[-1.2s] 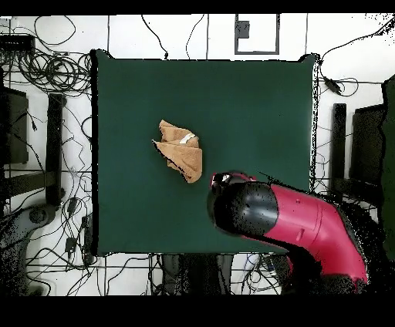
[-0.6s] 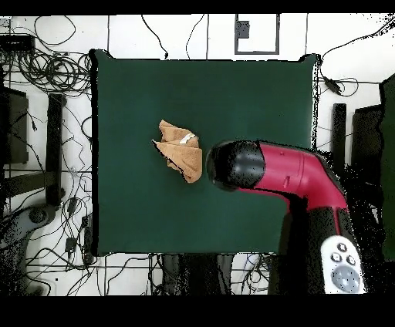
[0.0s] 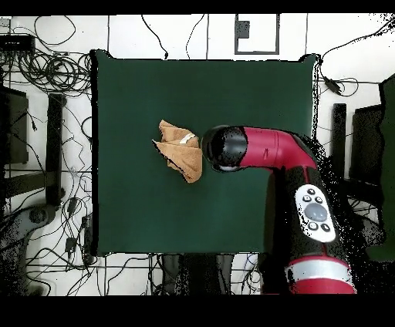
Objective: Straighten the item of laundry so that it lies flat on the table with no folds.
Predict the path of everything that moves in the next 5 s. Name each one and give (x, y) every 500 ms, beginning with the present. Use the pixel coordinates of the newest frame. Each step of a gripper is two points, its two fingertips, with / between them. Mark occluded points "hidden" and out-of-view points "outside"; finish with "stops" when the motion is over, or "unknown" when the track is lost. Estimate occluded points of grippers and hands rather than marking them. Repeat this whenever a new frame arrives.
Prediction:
tan towel with white tag: (181, 151) (181, 151) (179, 152) (177, 152) (175, 153) stops
gripper: (222, 150)/(234, 149) (209, 141)/(220, 140) (196, 137)/(207, 135) (190, 133)/(201, 133) (180, 131)/(190, 132) (173, 131)/(184, 131) (166, 132)/(176, 133) (164, 133)/(175, 134) (165, 135)/(176, 136) (171, 135)/(182, 136) (178, 139)/(190, 139)

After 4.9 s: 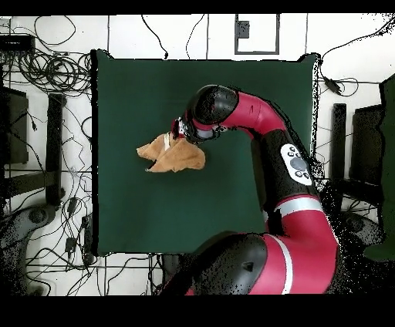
gripper: (177, 138)/(189, 138) (176, 141)/(188, 142) (171, 142)/(182, 143) (171, 142)/(182, 143) (178, 135)/(189, 135) (184, 119)/(196, 118) (194, 110)/(207, 109) (193, 104)/(206, 105) (184, 116)/(196, 118) (173, 121)/(185, 123) (161, 132)/(173, 135)

